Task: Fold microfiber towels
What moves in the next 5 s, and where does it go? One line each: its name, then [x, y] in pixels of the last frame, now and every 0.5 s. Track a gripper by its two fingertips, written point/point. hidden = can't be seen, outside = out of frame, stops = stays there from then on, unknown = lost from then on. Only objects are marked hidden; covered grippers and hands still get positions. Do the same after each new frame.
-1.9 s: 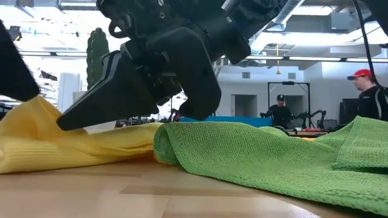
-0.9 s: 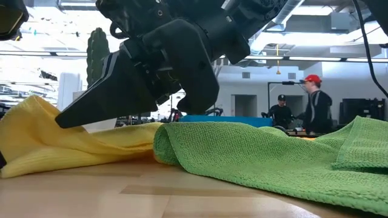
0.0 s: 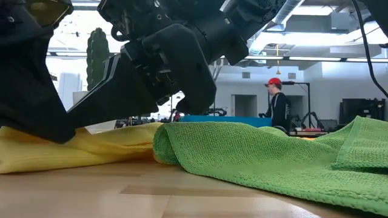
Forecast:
yellow microfiber towel: [68, 145] [69, 145] [70, 144] [70, 144] [70, 144] [71, 144] [70, 145] [70, 145] [71, 143] [73, 137] [76, 130]
green microfiber towel: [290, 159] [290, 159] [290, 159] [290, 159] [296, 159] [312, 157] [334, 153] stops
robot's left gripper: [67, 138]/[67, 138] [43, 151]/[43, 151] [37, 147]/[37, 147] [35, 165]/[35, 165] [15, 171]/[15, 171] outside outside outside outside stops
robot's right gripper: [64, 123]/[64, 121] [65, 123]/[66, 121] [66, 123]/[66, 122] [70, 121]/[70, 120] [160, 87]/[152, 95] [283, 171]/[267, 170] [258, 61]/[252, 64] [224, 35]/[196, 41] [154, 96]/[134, 94] [154, 175]/[144, 155] [168, 130]/[168, 129]

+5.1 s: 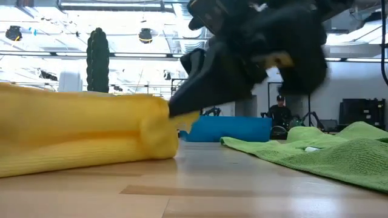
yellow microfiber towel: [76, 128] [78, 133] [79, 137] [80, 141] [72, 149] [72, 150] [76, 147] stops
robot's right gripper: [166, 114]/[165, 113] [149, 86]/[148, 87] [155, 63]/[149, 75] [158, 119]/[152, 116] [156, 163]/[152, 154] [157, 141]/[157, 140] [172, 127]/[170, 125] [197, 128]/[193, 130] [178, 114]/[176, 115] [164, 155]/[164, 155] [168, 146]/[168, 146]

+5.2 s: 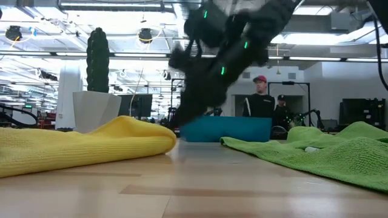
yellow microfiber towel: [75, 147] [75, 147] [76, 146] [75, 146] [73, 147] [73, 147] [73, 147] [73, 147] [78, 152] [96, 159] [101, 160]
robot's left gripper: outside outside outside outside outside outside outside outside outside [103, 137]/[105, 135] [42, 106]/[42, 106]
robot's right gripper: [166, 129]/[166, 129] [174, 124]/[174, 124] [161, 129]/[161, 129] [171, 109]/[171, 110] [162, 145]/[162, 145] [160, 70]/[160, 70] [160, 41]/[159, 44] [165, 33]/[164, 40] [191, 50]/[188, 57] [210, 49]/[205, 56] [111, 38]/[115, 44]

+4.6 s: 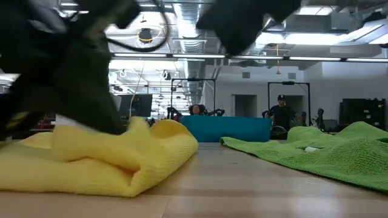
yellow microfiber towel: [101, 160] [101, 159] [101, 159] [100, 163] [92, 159] [80, 154] [76, 156] [79, 159] stops
robot's left gripper: [121, 134]/[122, 134] [39, 97]/[39, 97] [14, 137]/[14, 137] [10, 156]/[10, 156] [8, 162]/[8, 162] [12, 161]/[12, 161] [22, 159]/[22, 159] [24, 158]/[24, 158] [40, 81]/[40, 81] [58, 94]/[58, 94] [54, 128]/[54, 128]
robot's right gripper: [198, 18]/[195, 27] [64, 26]/[71, 34] [70, 92]/[84, 94] [46, 151]/[82, 141] [63, 148]/[69, 146] [7, 98]/[17, 99] outside outside outside [124, 80]/[127, 82] [134, 121]/[135, 119]

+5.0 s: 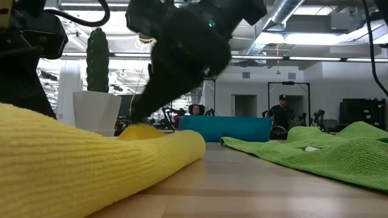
yellow microfiber towel: [79, 159] [79, 159] [79, 159] [79, 160] [79, 162] [83, 162] [82, 162] [82, 163] [82, 163] [81, 164] [87, 164]
robot's left gripper: [54, 128]/[54, 128] [64, 129]/[64, 129] stops
robot's right gripper: [134, 121]/[135, 119] [132, 121]/[132, 119] [136, 135]/[136, 131] [143, 147]/[142, 143] [145, 147]/[145, 146] [154, 137]/[154, 137] [132, 125]/[135, 124] [129, 156]/[132, 152] [135, 142]/[136, 142] [130, 157]/[135, 150] [141, 144]/[141, 143]

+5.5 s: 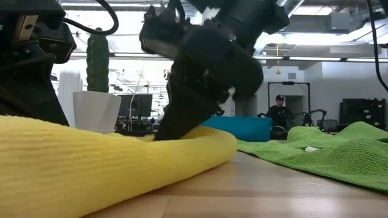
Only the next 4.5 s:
yellow microfiber towel: [95, 164] [102, 164] [114, 164] [117, 164] [119, 164] [120, 163] [120, 164] [117, 167] [112, 167] [107, 166]
robot's left gripper: [66, 130]/[66, 130] [64, 159]/[64, 159] [61, 170]/[61, 170] [61, 171]/[61, 171] [61, 170]/[61, 170] [65, 168]/[65, 168] [75, 165]/[75, 165] [122, 84]/[122, 84] [136, 128]/[136, 128] [137, 147]/[137, 147]
robot's right gripper: [155, 148]/[155, 147] [159, 140]/[159, 139] [185, 154]/[184, 152] [191, 127]/[190, 127] [198, 116]/[195, 116] [199, 72]/[194, 80] [190, 76]/[192, 81] [181, 168]/[184, 168] [178, 167]/[181, 167] [180, 169]/[182, 169]

